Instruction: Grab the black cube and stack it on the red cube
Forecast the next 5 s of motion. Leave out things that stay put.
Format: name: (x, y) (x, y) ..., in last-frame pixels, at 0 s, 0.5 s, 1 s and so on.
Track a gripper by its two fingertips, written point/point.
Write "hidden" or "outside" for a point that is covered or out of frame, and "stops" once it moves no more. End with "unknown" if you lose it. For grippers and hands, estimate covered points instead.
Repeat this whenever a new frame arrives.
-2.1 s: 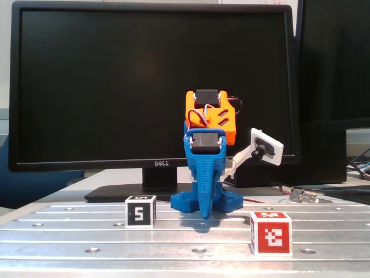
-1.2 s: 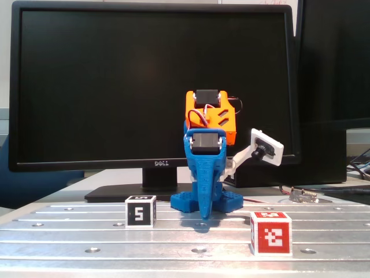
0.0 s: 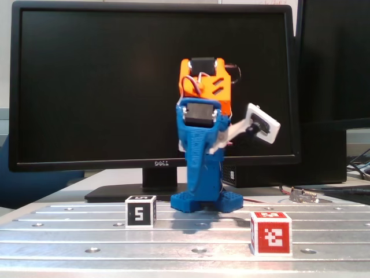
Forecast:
blue robot gripper: (192, 192)/(193, 193) (170, 186)/(170, 187) (149, 179)/(148, 180) (137, 178)/(136, 179) (140, 183)/(138, 184) (142, 188)/(140, 189) (142, 194)/(139, 197) (143, 204)/(139, 206) (143, 213)/(139, 216) stops

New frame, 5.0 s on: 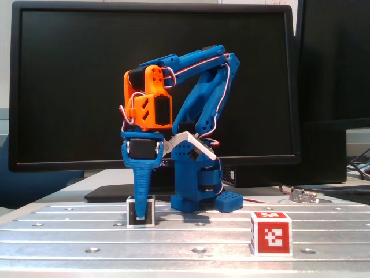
black cube with white markings: (140, 211) (142, 211) (154, 195) (166, 179) (191, 172) (213, 176) (233, 186) (263, 182) (269, 185) (269, 189) (270, 193)
blue robot gripper: (143, 215)/(140, 218) (143, 215)/(142, 217) (151, 199)/(158, 201) (159, 183)/(174, 184) (180, 175)/(204, 176) (199, 179)/(230, 180) (218, 189)/(255, 189) (244, 185)/(284, 185) (248, 188)/(291, 189) (247, 192)/(291, 193) (248, 195)/(292, 196)

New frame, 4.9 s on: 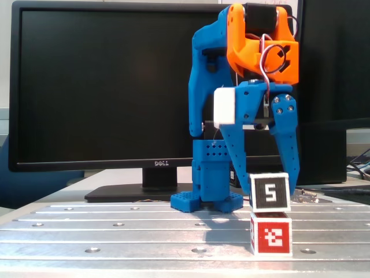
blue robot gripper: (247, 195)/(291, 195) (249, 198)/(293, 199) (250, 199)/(294, 200) (253, 194)/(297, 195) (249, 189)/(294, 191) (248, 194)/(292, 196) (247, 199)/(291, 201) (247, 201)/(292, 203) (247, 199)/(305, 197) (244, 183)/(326, 174) (226, 147)/(282, 144)

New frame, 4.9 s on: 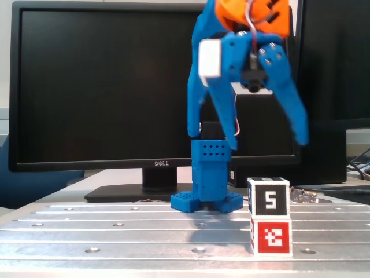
blue robot gripper: (235, 149)/(304, 145) (191, 139)/(196, 139) (192, 151)/(196, 152) (195, 170)/(197, 171) (197, 180)/(199, 182) (198, 186)/(198, 187) (196, 193)/(197, 195) (197, 198)/(197, 200) (199, 210)/(199, 211) (200, 215)/(200, 217) (201, 218)/(201, 220)

